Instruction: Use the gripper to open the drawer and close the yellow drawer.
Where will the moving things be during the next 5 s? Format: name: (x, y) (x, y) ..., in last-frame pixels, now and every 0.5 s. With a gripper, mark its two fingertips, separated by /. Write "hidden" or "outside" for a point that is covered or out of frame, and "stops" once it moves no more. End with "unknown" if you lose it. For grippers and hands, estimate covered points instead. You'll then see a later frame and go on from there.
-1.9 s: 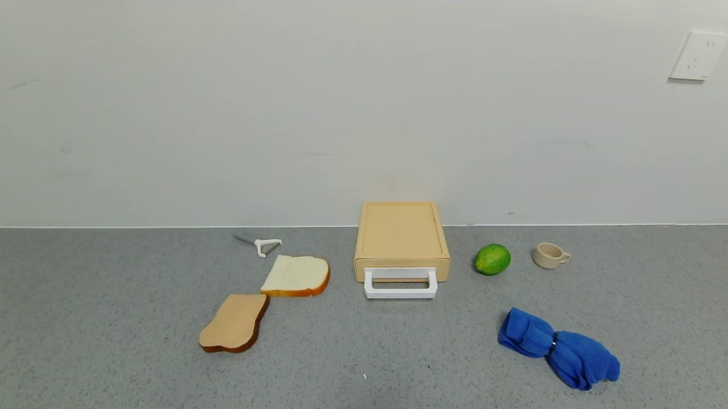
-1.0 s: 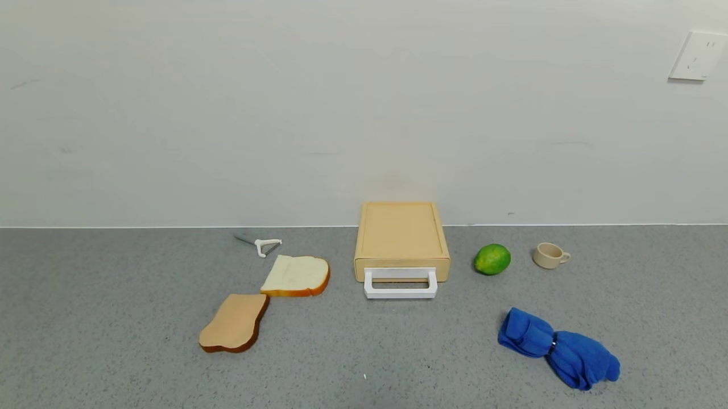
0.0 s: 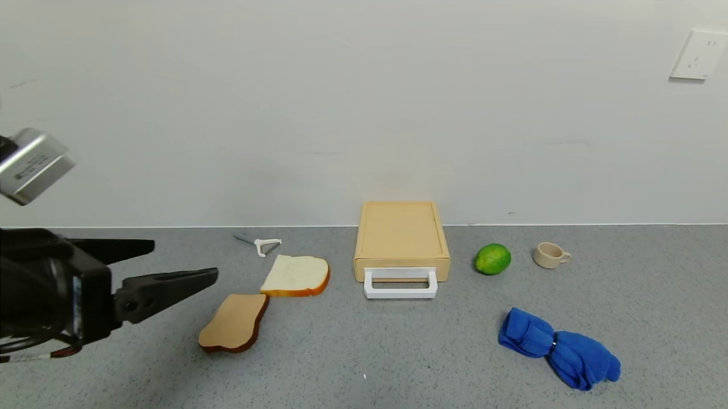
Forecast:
robot's left gripper: (167, 251)/(224, 278) (269, 245)/(317, 274) (333, 262)/(378, 295) (358, 277)/(379, 293) (375, 282)/(377, 284) (391, 275)/(394, 276) (401, 277)/(404, 278) (404, 281)/(406, 282) (401, 282)/(403, 282) (398, 282)/(400, 282) (398, 288)/(401, 288)

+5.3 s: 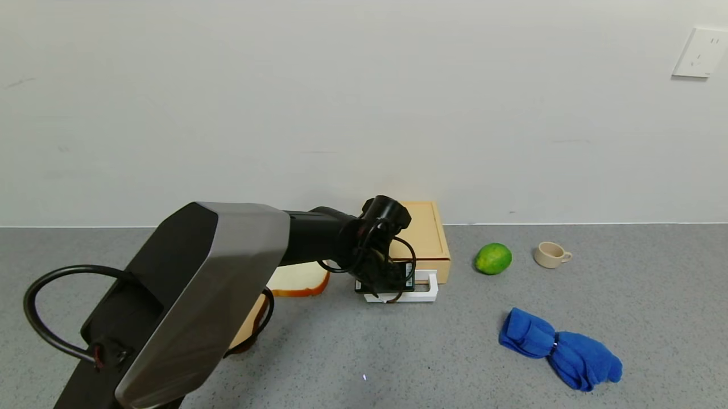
yellow drawer with white handle: (402, 250) (403, 257) (404, 265) (405, 272) (405, 281) (406, 290) (406, 297) (406, 302) (406, 306) stops
robot's left gripper: (398, 294)/(401, 294) (402, 309)/(405, 308) (404, 322)/(406, 322) (404, 333)/(407, 333) (403, 340)/(406, 340) (402, 348)/(405, 348) (400, 355)/(403, 355) (399, 359)/(402, 359) (399, 366)/(403, 365) (401, 357)/(404, 357) (381, 320)/(384, 320)

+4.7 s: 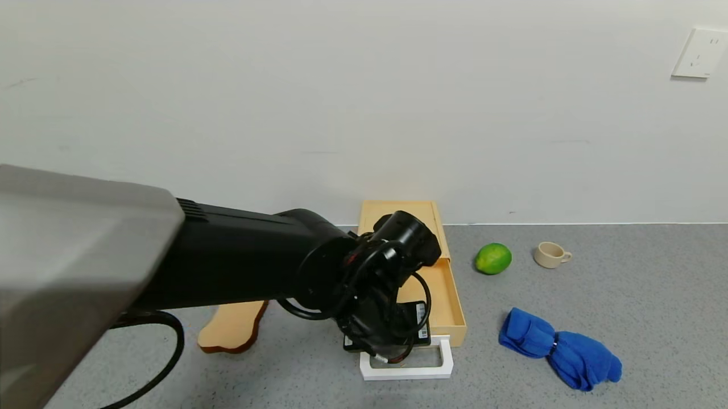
robot's left gripper: (401, 347)/(404, 347) (361, 301)/(365, 301) (304, 259)/(307, 259) (290, 257)/(292, 256) (299, 260)/(301, 260) (330, 274)/(333, 273) (373, 317)/(377, 317) (389, 349)/(392, 349) (396, 359)/(400, 359) stops

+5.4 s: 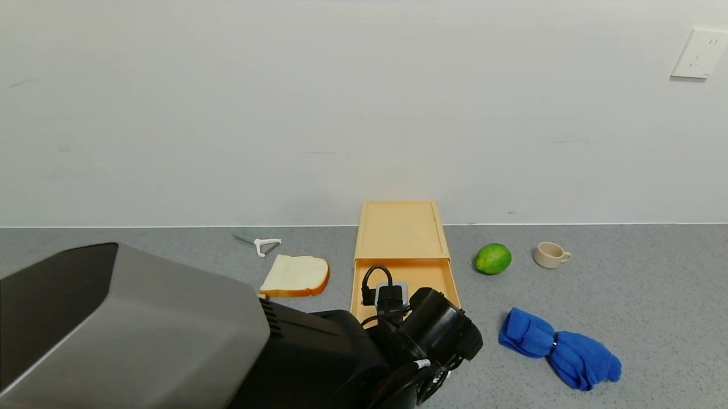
yellow drawer with white handle: (407, 310) (407, 310) (407, 307) (406, 301) (404, 292) (404, 280) (403, 267) (403, 258) (402, 252) stops
robot's left gripper: (401, 358)/(404, 358) (400, 350)/(403, 350) (399, 342)/(403, 342) (398, 334)/(401, 334) (396, 324)/(399, 324) (394, 310)/(397, 310) (392, 295)/(395, 295) (391, 284)/(394, 284) (390, 277)/(393, 277) stops

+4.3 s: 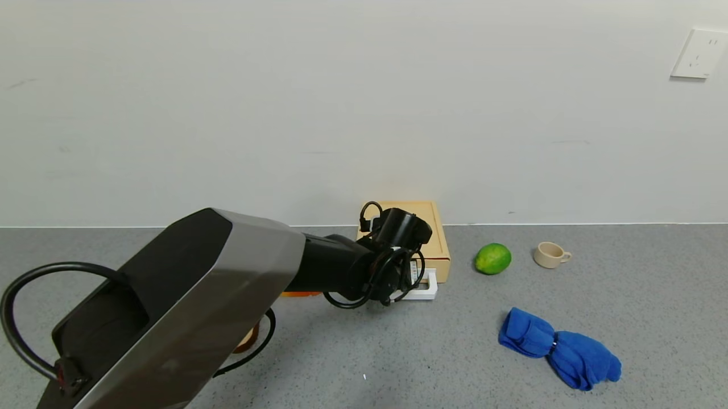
robot's left gripper: (389, 274)/(392, 274) (390, 273)/(392, 273) (391, 273)/(394, 273) (379, 272)/(382, 272) (348, 258)/(352, 259) (314, 252)/(344, 258) (287, 253)/(328, 264) (230, 259)/(280, 271) (134, 267)/(199, 277) outside/(82, 361) outside

